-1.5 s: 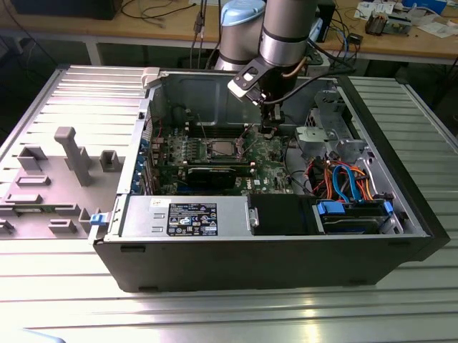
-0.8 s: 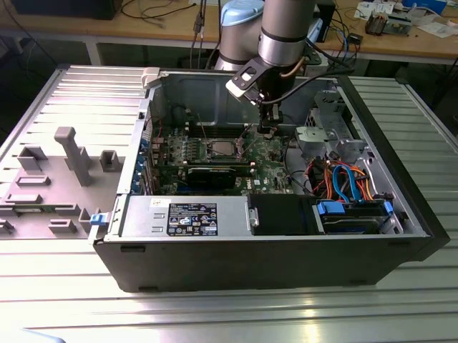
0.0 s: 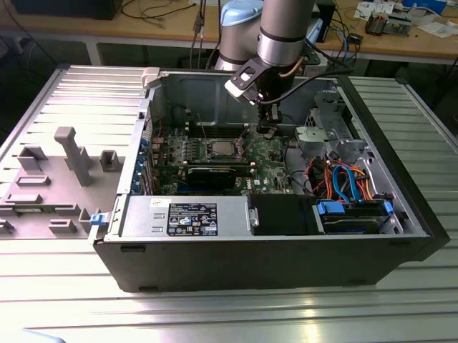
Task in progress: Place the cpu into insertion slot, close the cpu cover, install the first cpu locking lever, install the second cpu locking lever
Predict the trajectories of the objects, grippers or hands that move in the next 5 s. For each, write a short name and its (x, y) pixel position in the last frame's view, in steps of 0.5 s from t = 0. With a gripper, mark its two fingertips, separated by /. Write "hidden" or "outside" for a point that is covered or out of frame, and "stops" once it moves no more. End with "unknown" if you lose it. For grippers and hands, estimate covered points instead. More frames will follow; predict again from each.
gripper: (263, 131)/(263, 131) (261, 131)/(261, 131) (260, 131)/(260, 131) (259, 131)/(259, 131) (257, 131)/(257, 131) (255, 131)/(255, 131) (254, 131)/(254, 131) stops

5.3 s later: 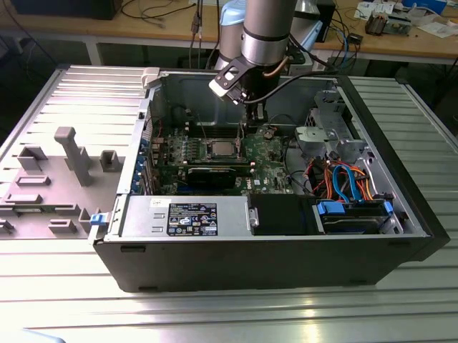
metal cpu socket cover: (239, 139) (226, 146) stops
gripper: (251, 131)/(251, 131) (249, 131)/(249, 131) (247, 131)/(247, 131) (244, 131)/(244, 131) (242, 131)/(242, 131) (241, 131)/(241, 131) (241, 131)/(241, 131) (241, 131)/(241, 131) (239, 133)/(239, 133) (236, 134)/(236, 134) (236, 134)/(235, 134)

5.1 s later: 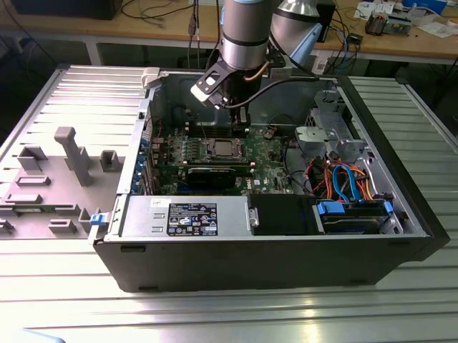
gripper: (235, 134)/(235, 134) (234, 134)/(234, 134) (233, 134)/(233, 134) (230, 136)/(230, 136) (226, 139)/(226, 138) (222, 141)/(222, 141) (221, 142)/(221, 142) (221, 143)/(221, 142) (221, 143)/(221, 142) (217, 144)/(217, 144) (215, 146)/(215, 146)

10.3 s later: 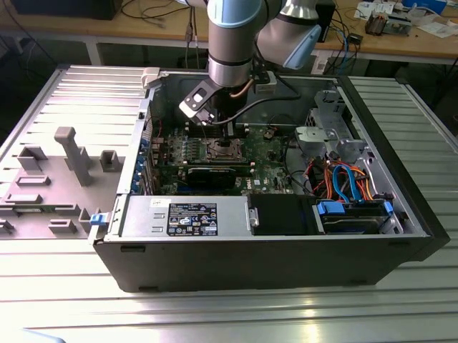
gripper: (225, 145)/(225, 145) (225, 145)/(225, 144) (225, 143)/(225, 143) (225, 143)/(225, 143) (225, 143)/(225, 143) (225, 138)/(225, 138) (225, 133)/(225, 133) stops

